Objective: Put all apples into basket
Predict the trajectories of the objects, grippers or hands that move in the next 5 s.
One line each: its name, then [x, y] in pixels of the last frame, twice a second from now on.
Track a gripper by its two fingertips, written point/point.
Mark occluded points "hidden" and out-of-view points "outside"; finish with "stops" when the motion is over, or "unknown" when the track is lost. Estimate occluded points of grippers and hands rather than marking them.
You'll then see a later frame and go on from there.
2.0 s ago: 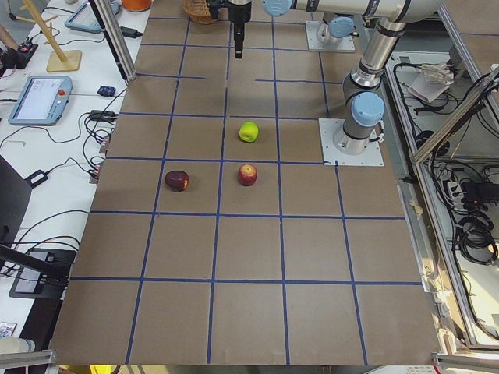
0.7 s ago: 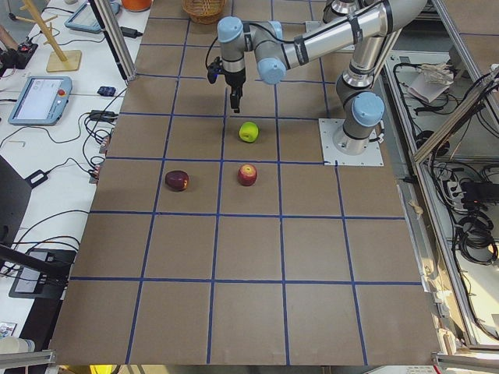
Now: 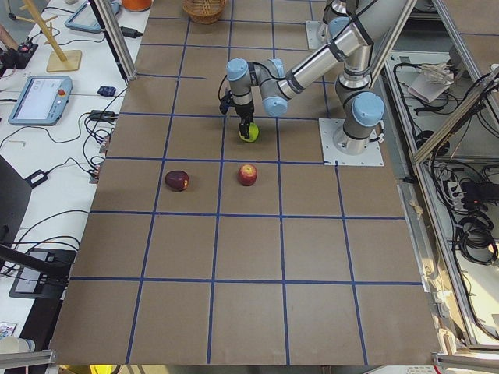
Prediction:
green apple: [249, 132] [241, 111] [233, 90] [226, 72] [226, 72] hidden hidden hidden hidden [226, 72] [223, 71]
red-yellow apple: [247, 175] [247, 175] [247, 175] [247, 175] [247, 175] [247, 175] [247, 175] [247, 175] [247, 175] [247, 175] [236, 156]
robot's left gripper: [248, 139]/[251, 125] [241, 132]/[243, 121] [228, 94]/[227, 83] [230, 81]/[226, 70] [225, 79]/[219, 64] [213, 76]/[208, 61] [219, 119]/[220, 103] [224, 157]/[227, 139] [238, 179]/[242, 161] [249, 186]/[252, 168] [243, 179]/[246, 165]
robot's right gripper: outside outside outside outside outside [223, 16]/[224, 5] [225, 46]/[223, 36] [228, 69]/[224, 59] [227, 74]/[223, 63] [226, 76]/[222, 65] [218, 72]/[216, 66]

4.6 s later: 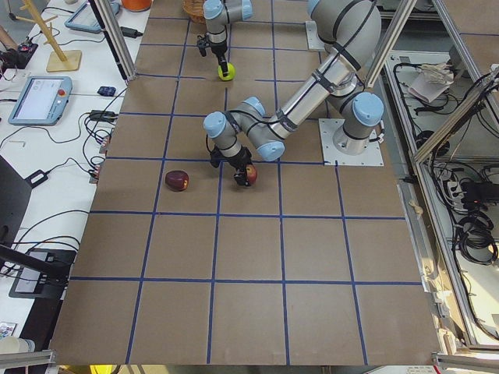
red-yellow apple: [247, 175] [234, 153] [224, 128] [223, 99] [223, 97] [223, 96] [223, 91] [223, 84] [222, 76] stops
robot's left gripper: [249, 185]/[252, 169] [240, 175]/[243, 161] [225, 134]/[226, 121] [227, 107]/[224, 96] [228, 104]/[224, 93] [227, 103]/[224, 93] [228, 102]/[225, 91] [229, 90]/[226, 79] [232, 83]/[228, 70] [228, 77]/[223, 64] [212, 85]/[207, 71]
robot's right gripper: [225, 77]/[221, 66] [216, 69]/[215, 64] [209, 37]/[209, 37] [214, 56]/[215, 52] [220, 68]/[220, 58] [221, 76]/[221, 66] [217, 72]/[216, 63] [204, 26]/[205, 18] outside outside outside

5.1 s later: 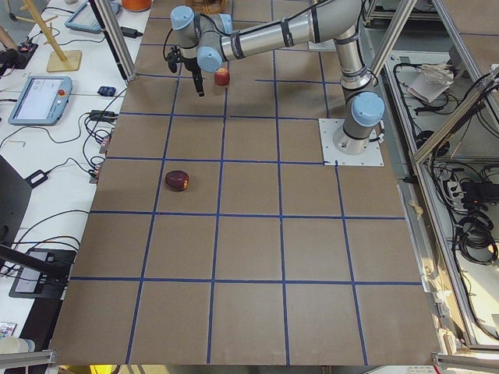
red-yellow apple: [222, 76] [222, 76] [222, 76] [222, 76] [222, 76] [219, 66] [210, 41] [205, 14] [206, 1] stops
dark red apple: [177, 180] [177, 180] [177, 180] [178, 177] [187, 155] [199, 130] [217, 100] [230, 78] [232, 73] stops
robot's left gripper: [201, 97]/[199, 83] [170, 146]/[177, 131] [171, 182]/[180, 165] [176, 191]/[184, 175] [180, 176]/[188, 163] [205, 138]/[209, 126] [227, 111]/[227, 100] [235, 84]/[231, 75] [235, 77]/[230, 65] [243, 57]/[240, 44] [252, 54]/[250, 39]
robot's right gripper: outside outside [207, 34]/[209, 24] [216, 64]/[218, 54] [220, 80]/[222, 69] [219, 83]/[221, 74] [208, 62]/[210, 53] [201, 17]/[205, 9] outside [204, 2]/outside outside

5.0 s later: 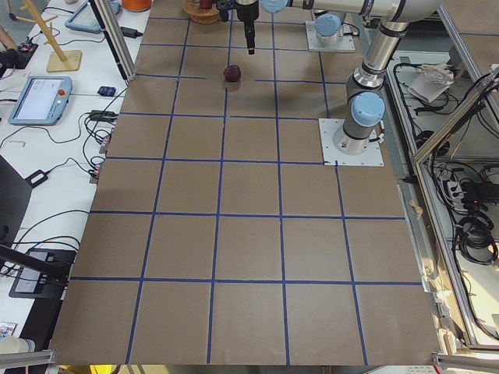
dark red apple: [232, 73] [232, 73] [232, 73] [232, 73] [232, 73] [231, 72] [225, 60] [219, 42] [211, 17] [206, 3] [206, 6]
robot's left gripper: [252, 54]/[250, 39] [243, 68]/[244, 52] [244, 69]/[245, 55] [243, 65]/[243, 50] stops
robot's right gripper: outside [205, 11]/[205, 1] [220, 51]/[218, 40] [230, 66]/[229, 56] [232, 75]/[232, 64] [233, 81]/[232, 69] [228, 79]/[228, 70] [213, 38]/[216, 29] [209, 2]/outside [206, 3]/outside [204, 4]/outside

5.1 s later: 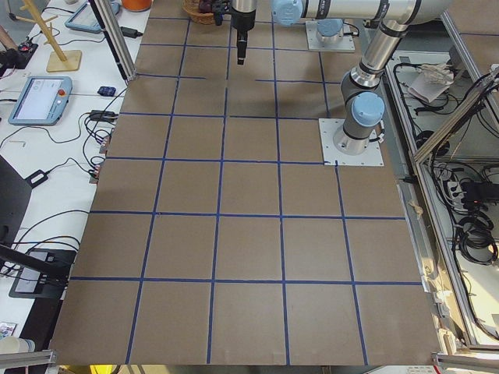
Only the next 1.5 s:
robot's right gripper: [205, 2]/outside outside outside outside

